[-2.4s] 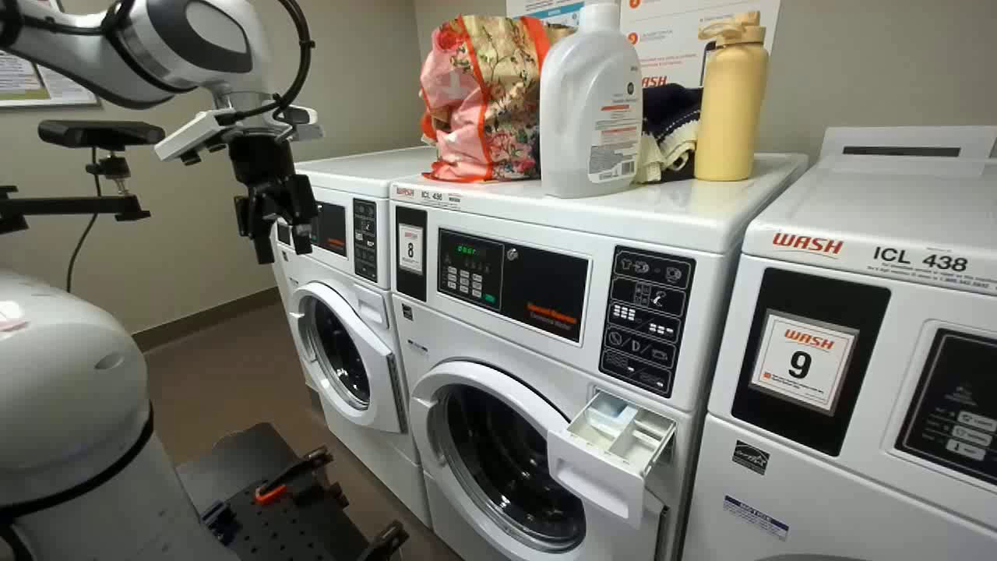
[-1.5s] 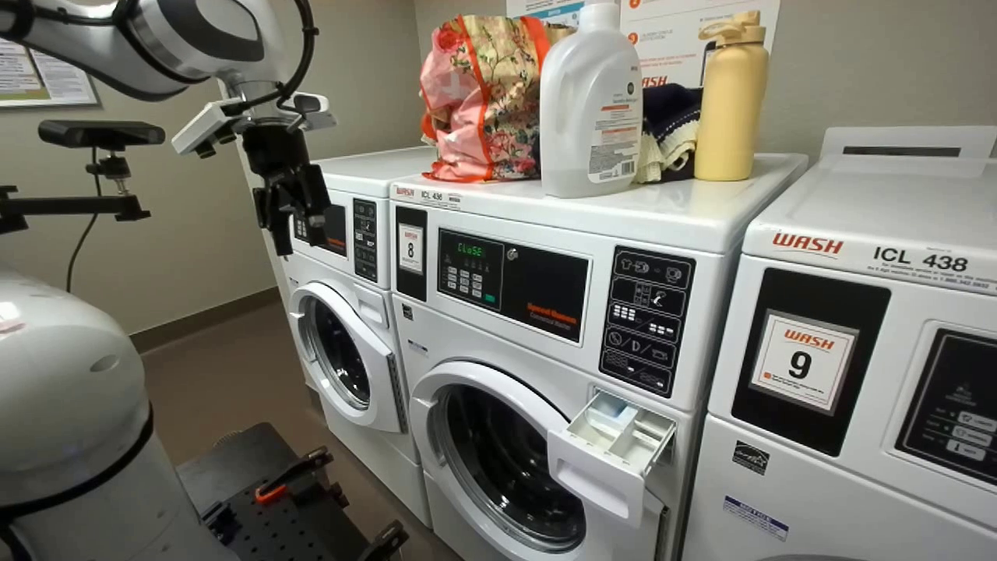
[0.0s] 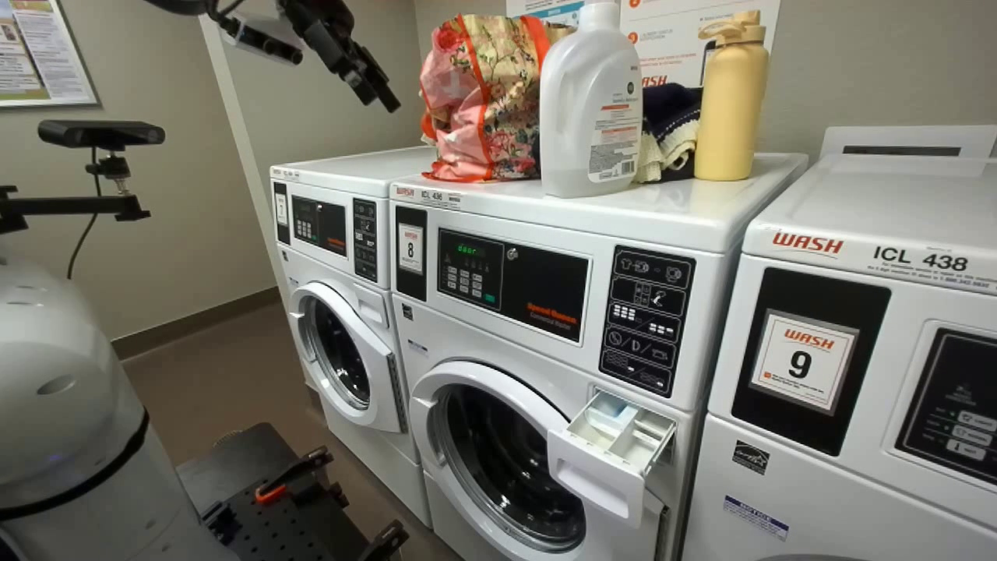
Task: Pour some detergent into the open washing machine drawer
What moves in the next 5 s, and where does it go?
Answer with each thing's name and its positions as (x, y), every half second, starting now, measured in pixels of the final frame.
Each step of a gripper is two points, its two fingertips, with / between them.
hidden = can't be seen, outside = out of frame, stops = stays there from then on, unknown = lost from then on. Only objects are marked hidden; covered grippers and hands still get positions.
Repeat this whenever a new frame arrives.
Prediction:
gripper: (375, 102)/(396, 110) (405, 79)/(430, 92) (415, 81)/(440, 93) (472, 81)/(495, 93) (508, 85)/(528, 97) (517, 94)/(538, 105) (528, 103)/(550, 115) (532, 103)/(555, 116) (538, 101)/(564, 118) (552, 112)/(567, 118) (559, 114)/(568, 116)

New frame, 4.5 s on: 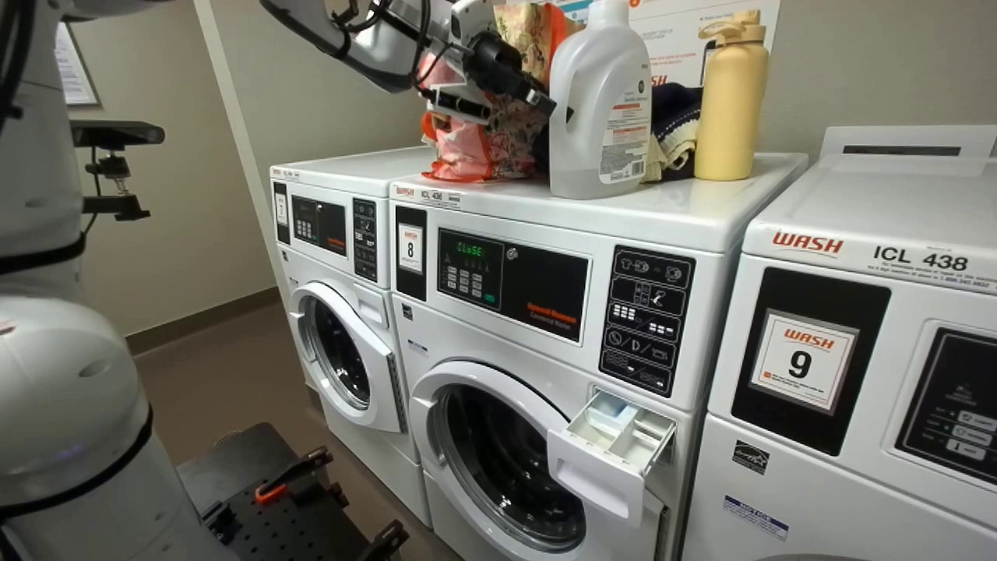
white detergent bottle: (600, 106) (600, 106) (598, 95) (596, 83) (596, 86) (584, 125) (542, 199) (509, 266) (500, 302) (496, 332) (487, 335)
gripper: (551, 111)/(567, 118) (559, 114)/(568, 116) (555, 110)/(565, 112) (539, 82)/(552, 85) (528, 66)/(545, 72) (523, 89)/(540, 101) (481, 171)/(496, 182) (447, 240)/(461, 250) (443, 282)/(454, 291) (454, 303)/(462, 311) (456, 310)/(461, 317)

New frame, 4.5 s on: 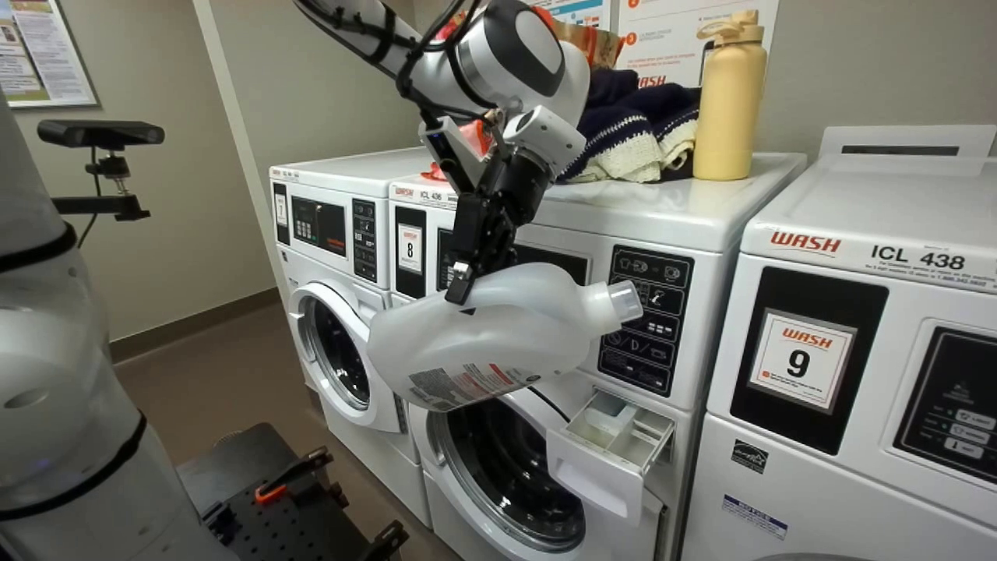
white detergent bottle: (495, 333) (486, 335) (477, 337) (477, 334) (483, 326) (486, 328) (488, 326) (492, 324) (500, 324) (520, 331) (538, 299)
gripper: (455, 303)/(463, 311) (455, 311)/(461, 317) (448, 316)/(453, 320) (459, 316)/(463, 318) (466, 312)/(469, 313) (468, 318)/(470, 318) (472, 316)/(475, 316) (476, 312)/(479, 313) (478, 310)/(482, 311) (492, 310)/(497, 314) (509, 298)/(516, 304)

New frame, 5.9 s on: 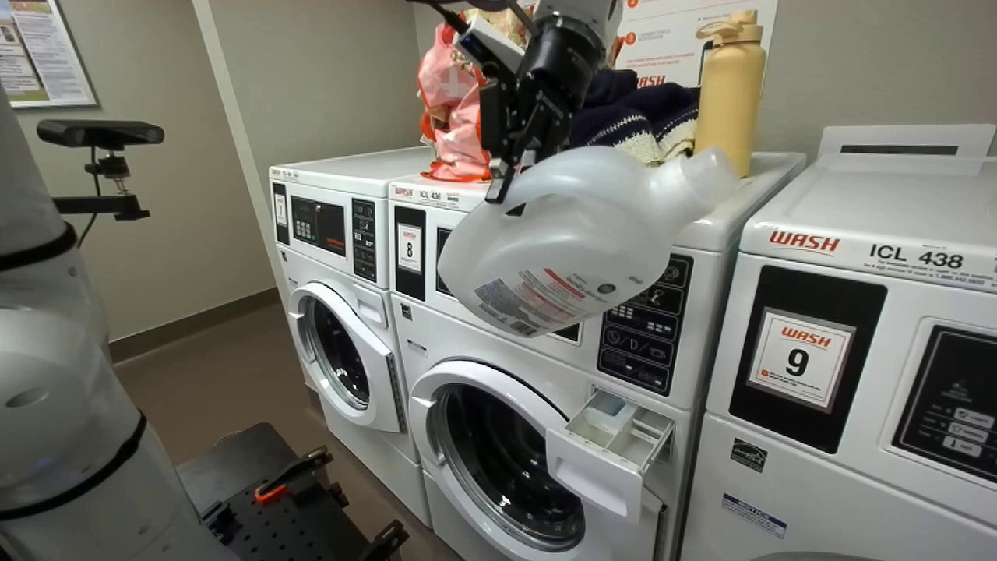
white detergent bottle: (572, 238) (584, 149) (603, 76) (635, 52) (656, 39) (650, 44) (650, 60) (653, 77) (657, 93) (658, 104) (655, 103)
gripper: (495, 206)/(511, 216) (492, 123)/(511, 132) (517, 45)/(536, 53) (570, 18)/(586, 25) (601, 21)/(615, 26) (600, 33)/(612, 37) (603, 55)/(615, 59) (604, 86)/(615, 88) (608, 110)/(619, 110) (602, 104)/(625, 104) (594, 89)/(624, 87)

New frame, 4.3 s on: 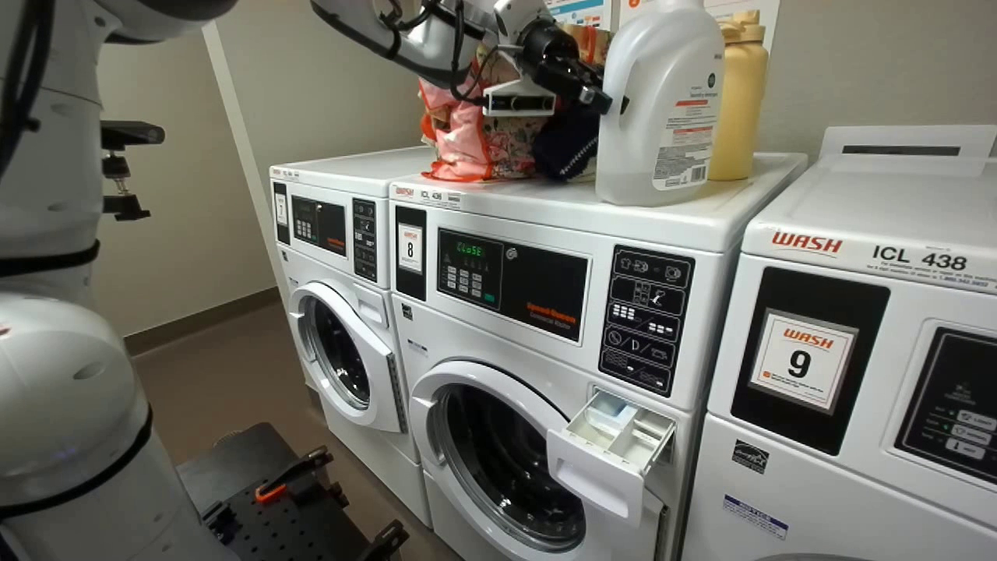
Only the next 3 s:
gripper: (607, 108)/(622, 108) (599, 94)/(626, 93) (575, 73)/(615, 70) (550, 37)/(598, 32) (528, 31)/(578, 31) outside outside

